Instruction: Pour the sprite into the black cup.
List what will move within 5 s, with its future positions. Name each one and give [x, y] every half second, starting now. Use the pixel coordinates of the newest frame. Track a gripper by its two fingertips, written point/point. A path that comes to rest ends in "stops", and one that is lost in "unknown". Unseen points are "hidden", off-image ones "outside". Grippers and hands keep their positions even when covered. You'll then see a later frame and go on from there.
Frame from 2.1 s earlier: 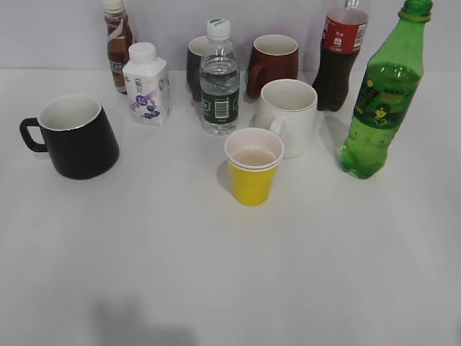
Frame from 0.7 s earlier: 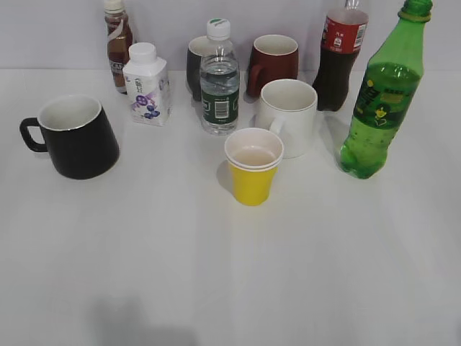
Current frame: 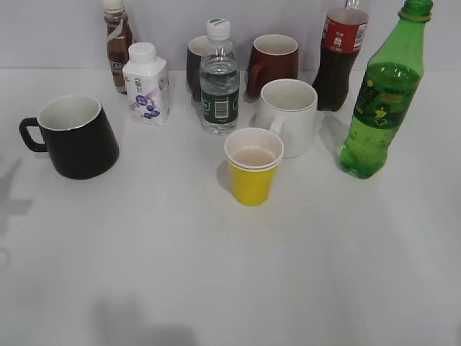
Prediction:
black mug: [75, 136] [75, 135] [79, 133] [81, 119] [74, 92] [65, 76] [64, 71] [100, 92] [153, 109] [184, 114] [189, 118]
green Sprite bottle: [384, 95] [384, 95] [384, 95] [384, 95] [384, 95] [384, 95] [385, 95] [380, 91] [352, 62] [322, 33] [313, 25]
robot's left gripper: outside [9, 142]/[32, 144] [25, 119]/[46, 121] [57, 112]/[60, 113] [42, 65]/[45, 66] [25, 42]/[28, 43] [25, 42]/[28, 43] [58, 62]/[61, 63] [132, 76]/[135, 78] [157, 72]/[159, 75] [160, 74]/[163, 76]
robot's right gripper: outside outside outside outside outside outside [390, 131]/[438, 119] [348, 102]/[371, 97] [323, 72]/[345, 48] [304, 52]/[314, 14] [311, 45]/[311, 6]

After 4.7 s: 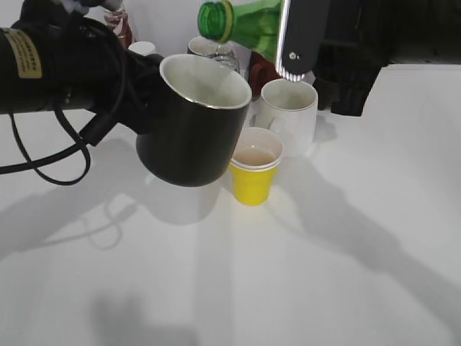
black mug: [189, 118] [188, 118] [187, 120] [187, 121] [187, 122] [161, 116] [100, 102] [84, 123] [89, 142] [90, 146] [89, 147]
green Sprite bottle: [313, 27] [314, 23] [314, 11] [316, 6] [315, 13] [336, 37] [388, 64] [405, 74] [405, 76] [403, 79] [401, 85]
robot's left gripper: [161, 74]/[164, 77] [160, 74]/[163, 76] [159, 77]/[161, 79] [158, 78]/[161, 80] [158, 78]/[161, 80] [158, 76]/[161, 79] [80, 64]/[83, 65] [39, 90]/[42, 90] [56, 126]/[59, 126] [49, 140]/[63, 141] [25, 150]/[45, 151]
robot's right gripper: [307, 53]/[313, 14] [313, 39]/outside [316, 24]/outside [316, 16]/outside [316, 23]/outside [304, 72]/[313, 36] [347, 53]/[376, 39] [365, 90]/[394, 82] [365, 87]/[394, 79] [365, 86]/[394, 78] [367, 89]/[395, 84]

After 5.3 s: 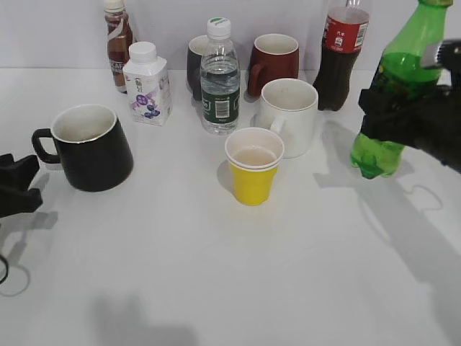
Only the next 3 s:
green Sprite bottle: [400, 88] [393, 104] stops
robot's left gripper: [14, 161]/[35, 162] [3, 134]/[25, 136] outside outside outside stops
robot's right gripper: [366, 96]/[393, 93] [354, 111]/[396, 103] outside outside outside outside outside

